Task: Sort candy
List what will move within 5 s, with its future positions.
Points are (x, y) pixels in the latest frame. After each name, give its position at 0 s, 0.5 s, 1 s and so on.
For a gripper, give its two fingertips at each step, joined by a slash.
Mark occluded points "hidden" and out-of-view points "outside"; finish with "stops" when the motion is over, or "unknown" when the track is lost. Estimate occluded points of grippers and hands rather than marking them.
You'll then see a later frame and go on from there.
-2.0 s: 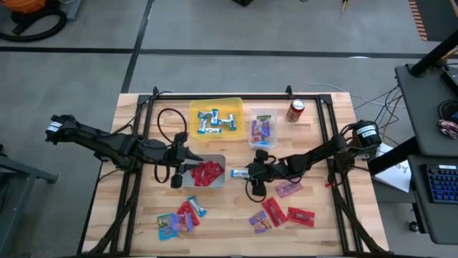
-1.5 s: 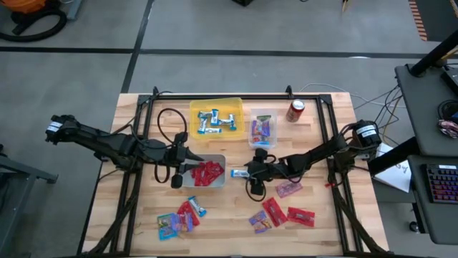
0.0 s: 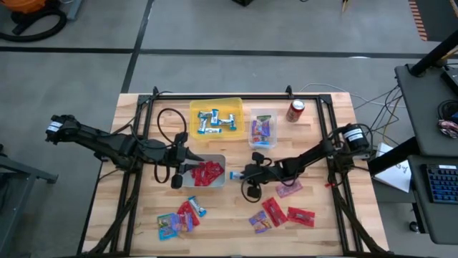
blue and white candy bar: (239, 175) (232, 155) (226, 135) (223, 119) (221, 120) (213, 120) stops
robot's left gripper: (204, 162)/(204, 166) (204, 162)/(203, 166) (197, 160)/(197, 164) (187, 169)/(187, 173) (176, 195)/(175, 198) (171, 205)/(170, 214) (160, 214)/(161, 225) (159, 217)/(160, 228) (161, 218)/(162, 223) (162, 219)/(162, 219) (177, 203)/(177, 203)
robot's right gripper: (240, 176)/(241, 174) (238, 174)/(238, 174) (234, 139)/(234, 139) (224, 115)/(224, 115) (224, 114)/(224, 113) (223, 116)/(225, 110) (220, 122)/(222, 115) (218, 128)/(220, 121) (219, 128)/(220, 121) (216, 134)/(217, 128) (213, 168)/(212, 161)

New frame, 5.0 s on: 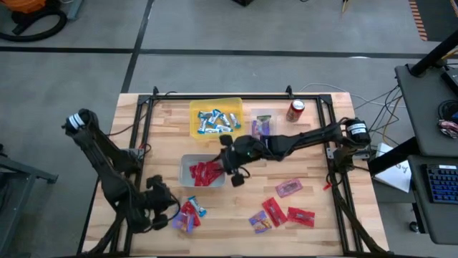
teal candy packet: hidden (192, 150) (200, 146) (205, 146) (209, 147) (212, 147) hidden hidden hidden (257, 119) (257, 121)
robot's left gripper: (177, 203)/(177, 203) (193, 152)/(193, 152) (200, 147)/(200, 147) (207, 147)/(207, 147) (208, 148)/(208, 148) (207, 148)/(209, 150) (206, 149)/(209, 153) (201, 160)/(203, 165) (194, 166)/(195, 172) stops
robot's right gripper: (213, 168)/(212, 161) (209, 157)/(210, 151) (206, 155)/(208, 148) (208, 154)/(210, 148) (210, 150)/(210, 150) (213, 150)/(213, 150) (238, 136)/(238, 136) (261, 120)/(261, 120) (255, 118)/(255, 118) (259, 117)/(261, 116) (262, 120)/(267, 117)

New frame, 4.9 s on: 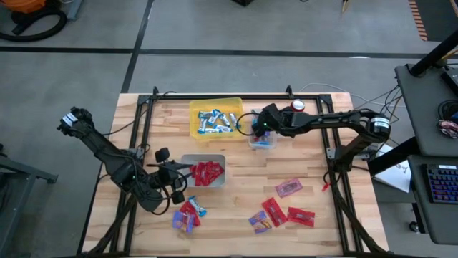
pink candy packet: (289, 188) (289, 188) hidden hidden hidden hidden (263, 190) (263, 190) (263, 190) (258, 188) (255, 189)
robot's left gripper: (193, 166)/(195, 171) (194, 176)/(195, 181) (200, 188)/(200, 190) (206, 175)/(205, 177) (207, 168)/(207, 171) (209, 169)/(208, 171) (212, 173)/(212, 176) (215, 175)/(214, 177) stops
robot's right gripper: (263, 119)/(269, 116) (254, 150)/(257, 145) (277, 188)/(277, 181) (289, 195)/(289, 188) (288, 193)/(287, 186) (283, 190)/(283, 190) (257, 185)/(257, 185) (260, 186)/(260, 186) (263, 194)/(263, 187) (261, 192)/(262, 181) (259, 190)/(259, 189)

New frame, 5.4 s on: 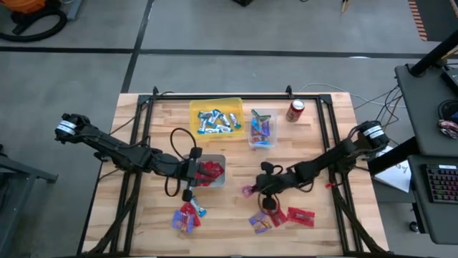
pink candy packet: (252, 190) (247, 193) (243, 195) (242, 194) (243, 193) (239, 189) hidden hidden (195, 178) stops
robot's left gripper: (216, 178)/(215, 180) (216, 183)/(214, 188) (227, 178)/(224, 191) (238, 186)/(234, 198) (240, 192)/(239, 195) (237, 190)/(237, 190) (206, 173)/(206, 173) (204, 173)/(204, 173) (208, 171)/(207, 174) (209, 164)/(208, 170) (210, 162)/(209, 168)
robot's right gripper: (253, 189)/(253, 189) (244, 192)/(244, 192) (243, 193)/(243, 193) (243, 193)/(243, 193) (242, 193)/(242, 193) (240, 187)/(238, 182) (237, 175)/(237, 166) (237, 175)/(237, 166) (237, 176)/(237, 166) (234, 176)/(235, 166) (251, 183)/(253, 174)

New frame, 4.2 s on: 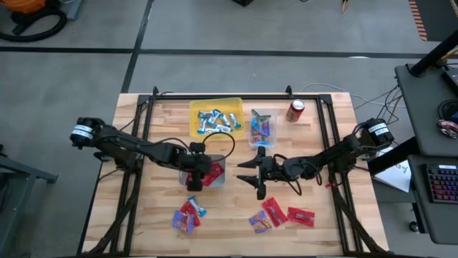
red candy packet: (301, 216) (301, 216) (301, 216) (301, 216) (301, 216) (300, 216) (298, 215) (288, 213) (272, 203) (244, 181) (235, 177)
robot's left gripper: (209, 167)/(208, 172) (210, 163)/(209, 169) (208, 160)/(208, 166) (207, 158)/(206, 165) (207, 158)/(206, 165) (207, 158)/(206, 165) (207, 158)/(206, 165) (207, 158)/(206, 165) (208, 159)/(208, 165) (216, 163)/(215, 169) (221, 166)/(220, 173)
robot's right gripper: (237, 176)/(237, 166) (237, 176)/(240, 167) (256, 195)/(258, 186) (279, 215)/(281, 206) (299, 228)/(302, 219) (302, 224)/(305, 216) (302, 218)/(304, 213) (299, 219)/(299, 219) (268, 202)/(268, 202) (242, 181)/(243, 180) (229, 173)/(229, 172)

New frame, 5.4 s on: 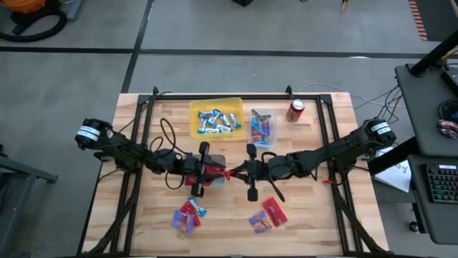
red candy packet: (229, 174) (227, 173) (222, 171) (209, 171) (203, 171) (206, 171) (206, 171) (203, 171) stops
robot's left gripper: (225, 168)/(224, 174) (227, 171)/(227, 172) (224, 169)/(224, 169) (200, 164)/(200, 165) (197, 168)/(197, 168) (199, 171)/(199, 171) (200, 168)/(199, 173) (198, 165)/(197, 174) (208, 168)/(207, 177) (210, 167)/(209, 177) (211, 166)/(210, 176)
robot's right gripper: (228, 173)/(228, 172) (227, 174)/(227, 172) (232, 170)/(232, 164) (233, 168)/(234, 161) (234, 168)/(235, 162) (234, 168)/(235, 162) (235, 168)/(236, 162) (236, 170)/(237, 164) (246, 190)/(246, 184) (256, 208)/(256, 202) (262, 214)/(262, 208)

